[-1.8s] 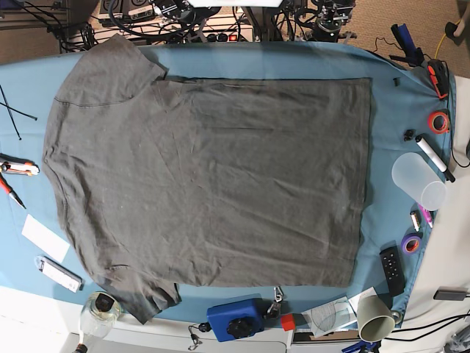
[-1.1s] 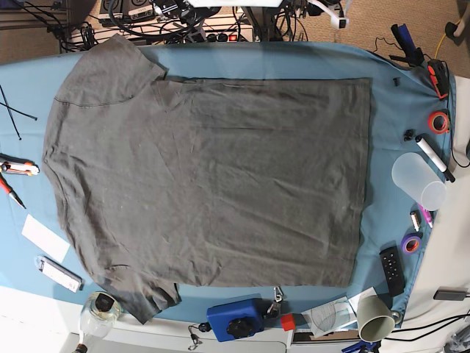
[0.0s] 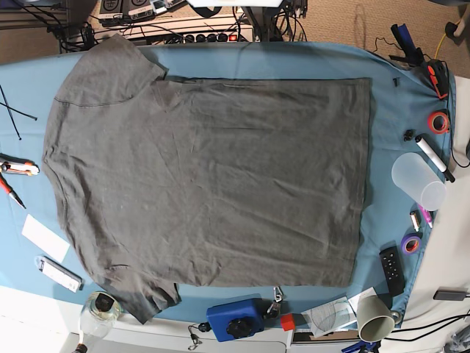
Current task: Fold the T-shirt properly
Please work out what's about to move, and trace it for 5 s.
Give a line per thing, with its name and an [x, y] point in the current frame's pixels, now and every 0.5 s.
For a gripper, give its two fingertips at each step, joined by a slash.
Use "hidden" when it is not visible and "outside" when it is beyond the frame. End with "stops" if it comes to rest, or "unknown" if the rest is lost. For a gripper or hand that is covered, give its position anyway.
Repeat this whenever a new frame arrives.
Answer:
robot's left gripper: outside outside outside outside [422, 38]/[410, 34] [421, 43]/[409, 39] stops
robot's right gripper: outside outside outside [91, 25]/[77, 27] [81, 57]/[66, 57] [72, 59]/[61, 55] [76, 57]/[68, 52] [102, 55]/[93, 52] [135, 48]/[128, 46] [119, 47]/[118, 47] [82, 57]/[82, 57]

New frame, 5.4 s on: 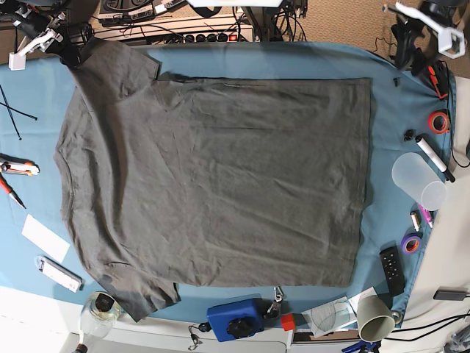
grey T-shirt: [207, 179] [207, 179] [207, 179] [207, 179] [207, 179] [206, 178] [207, 174] [210, 167] [212, 159] [215, 152] [216, 152]
robot's left gripper: [415, 74]/[401, 69] [420, 95]/[401, 93] [372, 99]/[352, 96] [373, 95]/[355, 96] [365, 102]/[348, 104] [344, 95]/[343, 95] [356, 85]/[355, 85] [355, 75]/[353, 75] [377, 58]/[376, 58] [382, 72]/[381, 72] [394, 87]/[392, 87]
robot's right gripper: [81, 57]/[81, 57] [81, 57]/[81, 57] [81, 58]/[81, 58] [81, 58]/[81, 58] [81, 58]/[81, 58] [81, 58]/[81, 58] [62, 75]/[61, 75] [47, 62]/[46, 62] [47, 53]/[47, 53] [42, 66]/[41, 66] [43, 73]/[42, 73]

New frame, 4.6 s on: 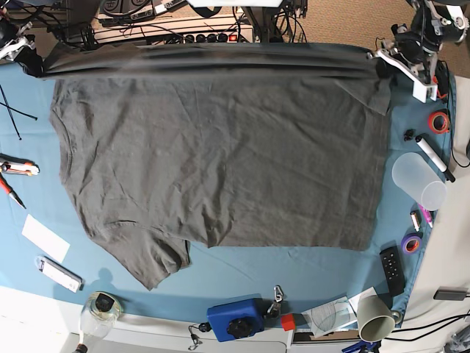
grey T-shirt: [215, 150] [216, 153] [217, 154] [218, 160] [221, 161] stops
robot's left gripper: [387, 78]/[385, 79] [396, 93]/[394, 93] [398, 87]/[396, 87] [401, 105]/[400, 105] [391, 105]/[389, 105] [381, 103]/[379, 103] [383, 102]/[377, 102] stops
robot's right gripper: [43, 68]/[42, 67] [49, 74]/[49, 74] [56, 90]/[56, 90] [53, 99]/[53, 99] [58, 109]/[57, 109] [73, 108]/[70, 108] [119, 107]/[113, 107] [166, 114]/[160, 115] [156, 90]/[147, 94] [150, 76]/[140, 80] [172, 65]/[163, 69]

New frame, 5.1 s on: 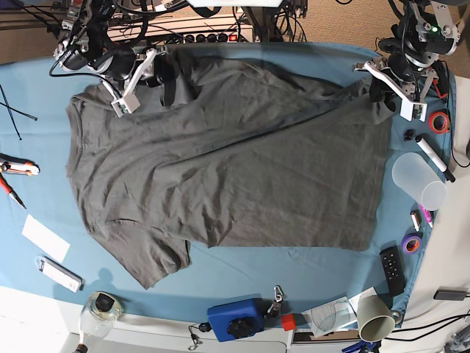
grey T-shirt: [222, 160] [221, 158] [222, 153] [223, 151] stops
robot's right gripper: [174, 67]/[164, 71] [168, 62]/[166, 63] [125, 59]/[123, 59] [131, 60]/[129, 61] [131, 60]/[129, 61] [86, 62]/[85, 63] [96, 63]/[85, 66] [93, 53]/[82, 56] [91, 44]/[81, 46] [106, 46]/[95, 50] [108, 35]/[99, 37]

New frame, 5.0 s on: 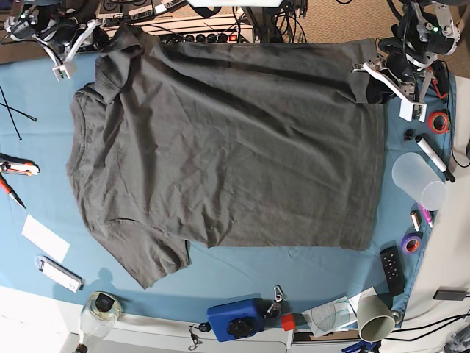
robot's right gripper: [108, 35]/[99, 37] [117, 52]/[116, 52] [112, 51]/[99, 57] [104, 50]/[91, 58] [104, 36]/[91, 43] [117, 36]/[116, 36] [115, 72]/[115, 72] [97, 53]/[85, 63] [92, 42]/[82, 52] [106, 41]/[96, 52] [107, 49]/[106, 50]

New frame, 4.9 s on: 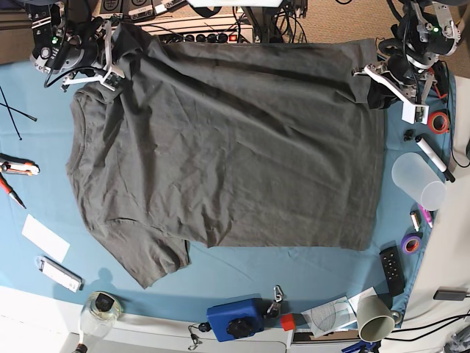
robot's right gripper: [108, 48]/[105, 52] [120, 57]/[119, 59] [91, 75]/[89, 76] [88, 80]/[87, 80] [98, 76]/[89, 81] [89, 90]/[79, 93] [87, 55]/[70, 60] [102, 46]/[89, 46] [120, 42]/[107, 44] [123, 40]/[122, 40] [119, 45]/[118, 45]

